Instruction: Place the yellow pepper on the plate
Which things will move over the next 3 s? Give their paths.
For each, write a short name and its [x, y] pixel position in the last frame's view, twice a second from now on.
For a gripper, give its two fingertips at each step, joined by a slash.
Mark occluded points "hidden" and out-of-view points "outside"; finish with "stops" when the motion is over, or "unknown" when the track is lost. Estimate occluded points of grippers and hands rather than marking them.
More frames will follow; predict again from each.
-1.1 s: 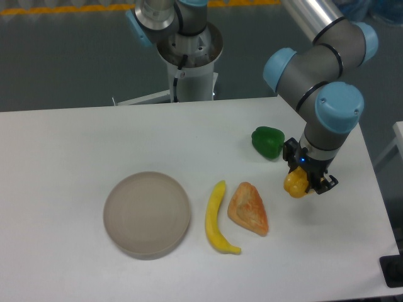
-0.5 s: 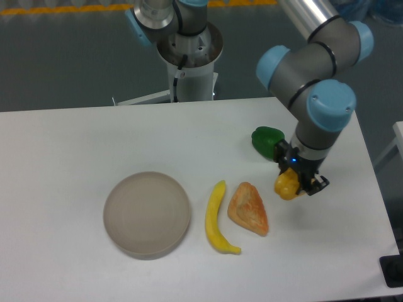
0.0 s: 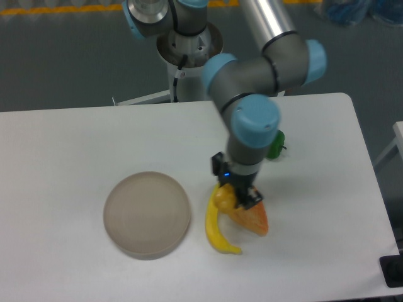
yellow pepper: [227, 198] [162, 203] [142, 212] stops
gripper: [234, 197]/[232, 195] [168, 201]/[166, 199] [145, 214]/[141, 209] [152, 221]/[131, 196] [216, 210]/[188, 189] [282, 203]/[253, 180] [304, 190]/[278, 165]

